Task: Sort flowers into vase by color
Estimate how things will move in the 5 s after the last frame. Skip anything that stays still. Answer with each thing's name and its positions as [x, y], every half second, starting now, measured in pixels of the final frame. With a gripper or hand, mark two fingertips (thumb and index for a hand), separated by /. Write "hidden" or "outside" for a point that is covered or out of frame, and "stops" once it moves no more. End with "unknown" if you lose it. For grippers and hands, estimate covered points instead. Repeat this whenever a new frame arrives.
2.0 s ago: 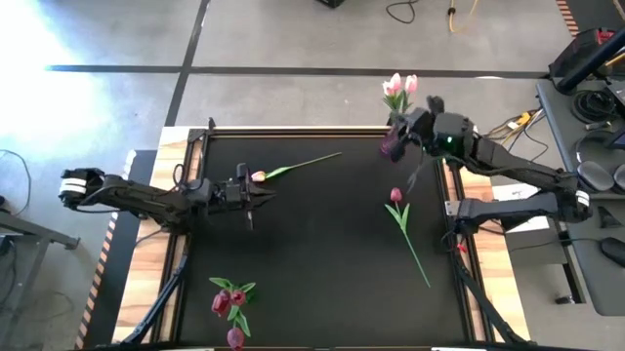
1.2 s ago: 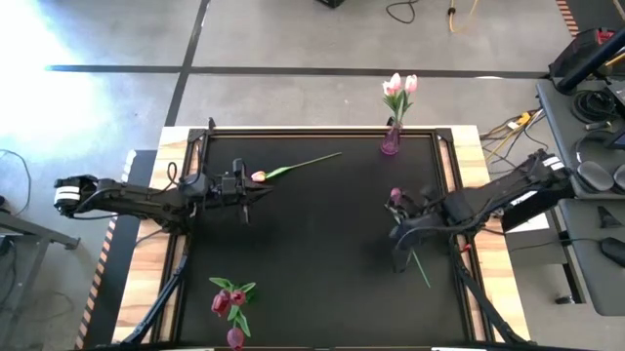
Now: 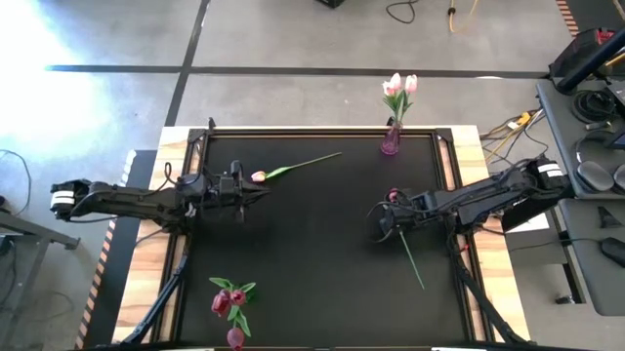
dark red tulip: [401, 228] [401, 228] [378, 224] [348, 220] [317, 227] [286, 252] [262, 270] [248, 272] [234, 274] [281, 239] [276, 236]
left gripper: [270, 189]/[270, 192] [271, 189]/[271, 192] [265, 182]/[265, 185] [258, 176]/[258, 179] [253, 174]/[253, 177] [252, 174]/[252, 176] stops
right gripper: [402, 212]/[393, 215] [400, 212]/[395, 215] [377, 215]/[373, 218] [349, 219]/[347, 222] [320, 230]/[320, 233] [289, 253]/[289, 255] [267, 266]/[267, 269] [255, 262]/[255, 265] [242, 259]/[243, 262] [285, 233]/[285, 236] [279, 236]/[279, 239]

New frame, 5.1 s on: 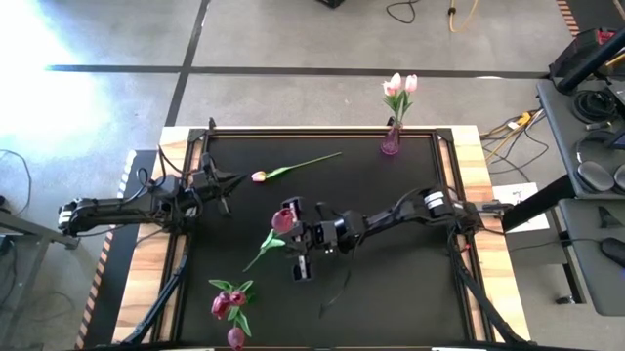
dark red tulip: [271, 237] [262, 240] [254, 243] [249, 247] [247, 249] [241, 255] [236, 262] stops
right gripper: [274, 238]/[274, 241] [264, 240]/[264, 243] [255, 243]/[255, 246] [251, 247]/[251, 250] [249, 248]/[249, 251] [245, 253]/[245, 256] [242, 259]/[248, 268] [252, 257]/[259, 272] [273, 228]/[278, 244] [301, 182]/[303, 198] [299, 171]/[300, 184]

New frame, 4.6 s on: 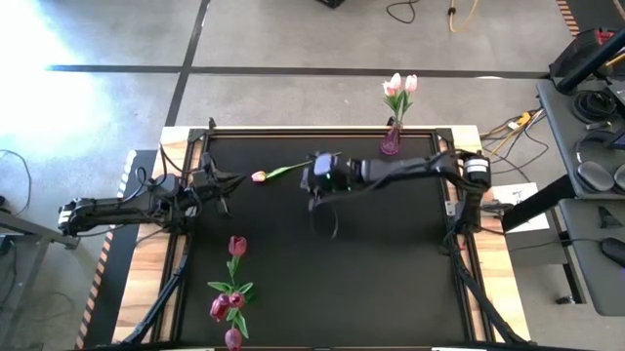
light pink tulip: [289, 168] [289, 167] [288, 166] [288, 166] [292, 159] [305, 141] [347, 137] [396, 127] [406, 110] [409, 97] [404, 95]
right gripper: [307, 173]/[308, 189] [297, 171]/[298, 183] [286, 169]/[287, 177] [276, 168]/[277, 172] [283, 152]/[281, 156] [296, 134]/[294, 138] [338, 129]/[336, 133] [390, 121]/[387, 124] [405, 101]/[401, 104] [411, 88]/[407, 90] [407, 86]/[403, 88]

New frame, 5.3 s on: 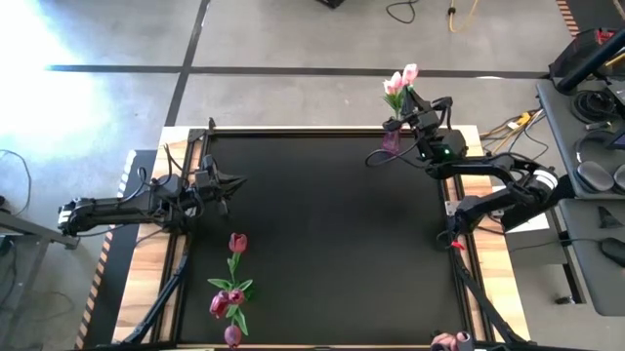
light pink tulip: [404, 97] [402, 100] [401, 103] [400, 108] [401, 114] [403, 120] [406, 124] stops
right gripper: [407, 87]/[403, 89] [407, 93]/[403, 95] [407, 98]/[402, 101] [411, 100]/[401, 105] [413, 103]/[397, 112] [415, 106]/[393, 119] [417, 106]/[395, 119] [421, 106]/[402, 120] [416, 124]/[403, 135] [405, 153]/[397, 160] [394, 182]/[392, 185]
human hand: [434, 344]/[463, 335] [442, 344]/[460, 334] [449, 342]/[461, 332] [452, 338]/[465, 328] outside outside outside outside outside outside outside

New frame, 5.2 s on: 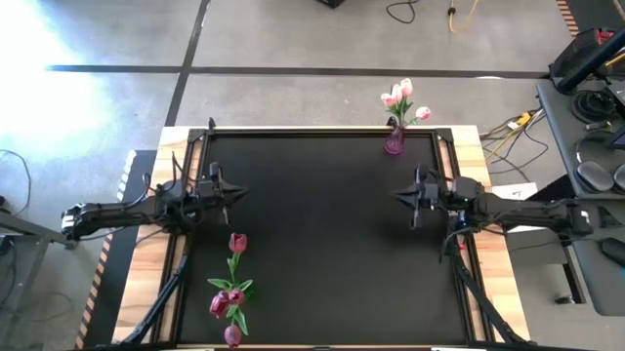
left gripper: [250, 189]/[250, 191] [246, 183]/[246, 185] [242, 177]/[242, 180] [244, 177]/[244, 180] [246, 178]/[246, 181] [248, 179]/[248, 182] stops
right gripper: [390, 193]/[390, 195] [395, 187]/[395, 189] [398, 181]/[398, 183] stops

